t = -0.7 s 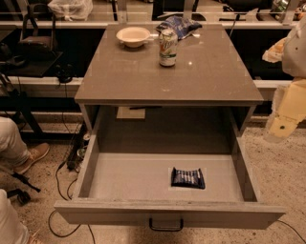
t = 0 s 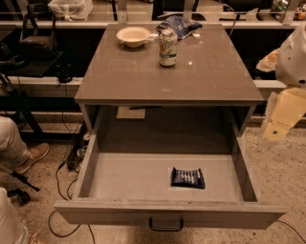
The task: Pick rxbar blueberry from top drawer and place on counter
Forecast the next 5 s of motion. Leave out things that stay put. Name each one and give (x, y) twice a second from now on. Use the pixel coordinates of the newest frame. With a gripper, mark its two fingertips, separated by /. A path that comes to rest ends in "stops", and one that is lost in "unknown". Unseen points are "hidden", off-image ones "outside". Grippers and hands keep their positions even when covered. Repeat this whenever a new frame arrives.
robot gripper with yellow fingers: (264, 145)/(257, 67) (247, 156)/(242, 85) (229, 167)/(227, 103) (212, 176)/(213, 117) (195, 181)/(199, 125) (182, 185)/(189, 132) (179, 189)/(184, 139) (178, 194)/(182, 145) (180, 195)/(184, 148) (181, 190)/(185, 153) (180, 180)/(182, 165)

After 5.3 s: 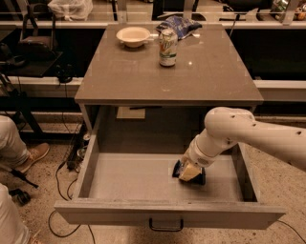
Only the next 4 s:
dark blue rxbar: (189, 173) (200, 164) (231, 136) (245, 121) (251, 116) (233, 99) (221, 90) (211, 84) (202, 78)
robot gripper with yellow fingers: (181, 179)/(182, 165) (191, 170)/(193, 155) (220, 142)/(223, 125) (234, 126)/(237, 108) (240, 121)/(242, 102) (223, 105)/(225, 87) (212, 94)/(214, 76) (204, 86)/(207, 66) (196, 77)/(199, 57)

